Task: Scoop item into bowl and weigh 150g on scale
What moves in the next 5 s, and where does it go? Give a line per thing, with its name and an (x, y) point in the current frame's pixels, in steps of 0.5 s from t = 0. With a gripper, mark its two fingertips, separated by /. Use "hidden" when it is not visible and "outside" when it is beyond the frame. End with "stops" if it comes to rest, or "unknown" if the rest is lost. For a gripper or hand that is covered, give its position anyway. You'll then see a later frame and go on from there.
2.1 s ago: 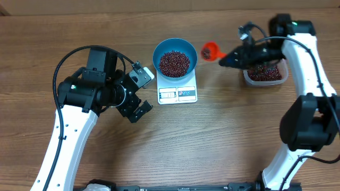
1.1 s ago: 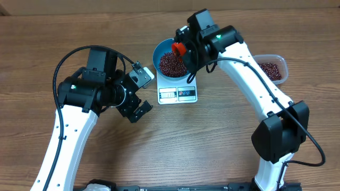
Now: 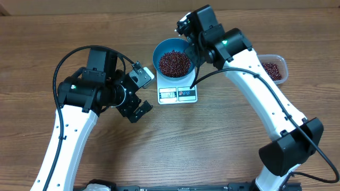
red scoop with blue handle: hidden hidden hidden hidden hidden hidden hidden hidden (267, 73) (276, 74) (271, 67)
robot's right gripper: (197, 47)/(197, 47) (206, 38)/(206, 38) (266, 60)/(266, 60) (273, 70)/(273, 70) (271, 75)/(271, 75) (276, 80)/(276, 80) (264, 84)/(264, 84) (254, 83)/(254, 83) (265, 81)/(265, 81) (272, 80)/(272, 80) (271, 76)/(271, 76)

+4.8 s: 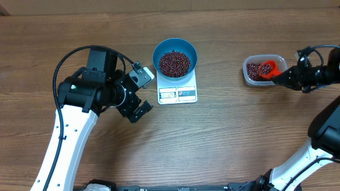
red scoop with blue handle: (277, 73) (262, 59) (213, 53) (196, 52) (186, 53) (184, 50) (183, 45) (183, 45) (183, 46) (182, 49) (210, 46)
robot's right gripper: (273, 81)/(273, 81) (258, 68)/(258, 68) (212, 63)/(212, 63) (187, 64)/(187, 64) (187, 63)/(187, 63) (189, 54)/(189, 54) (190, 53)/(190, 53) (190, 53)/(190, 53) (190, 53)/(190, 53) (191, 54)/(191, 54) (194, 49)/(194, 49)

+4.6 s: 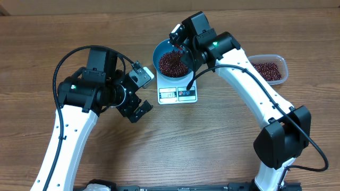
red scoop with blue handle: (182, 50) (217, 45) (252, 41) (261, 55) (261, 70) (257, 71) (271, 74) (274, 75) (239, 66) (200, 56) (189, 46)
robot's right gripper: (191, 54)/(191, 54) (196, 48)/(196, 48) (254, 50)/(255, 50) (270, 64)/(270, 64) (264, 75)/(264, 75) (256, 77)/(256, 77) (270, 78)/(270, 78) (275, 79)/(275, 79) (245, 62)/(245, 62) (200, 61)/(200, 61) (194, 52)/(194, 52)

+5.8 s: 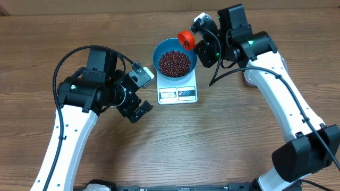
red scoop with blue handle: (192, 45) (192, 45) (190, 47) (206, 48) (238, 51) hidden hidden (291, 70) (261, 91) (236, 108) (232, 113)
robot's right gripper: (196, 50)/(196, 50) (196, 50)/(196, 50) (194, 51)/(194, 51) (192, 53)/(192, 53) (232, 55)/(232, 55) (277, 63)/(277, 63) (282, 62)/(282, 62) (280, 68)/(280, 68) (260, 100)/(260, 100) (232, 114)/(232, 114) (229, 116)/(230, 118)

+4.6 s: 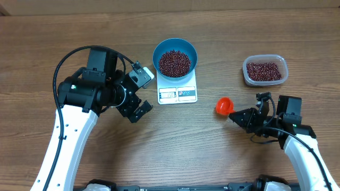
red scoop with blue handle: (232, 111) (232, 114) (233, 115) (235, 117) stops
robot's right gripper: (230, 116)/(230, 116) (228, 117)/(230, 118) (227, 115)/(242, 125) (242, 115)/(263, 127) (234, 79)/(249, 86) (232, 80)/(245, 87) (234, 82)/(249, 91) (234, 90)/(251, 100) (240, 101)/(262, 105) (244, 118)/(269, 117) (238, 113)/(263, 105)

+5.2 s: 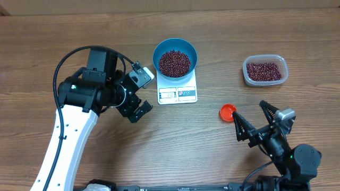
robot's left gripper: (133, 87)/(151, 109) (133, 87)/(151, 109) (133, 87)/(151, 109) (133, 87)/(151, 109) (133, 87)/(151, 109) (133, 87)/(151, 109) (133, 86)/(151, 108) (133, 77)/(151, 100) (98, 72)/(123, 88) (83, 101)/(117, 123) (97, 134)/(131, 160)
robot's right gripper: (235, 112)/(260, 101) (234, 114)/(259, 104) (242, 108)/(267, 103) (248, 106)/(274, 105) stops

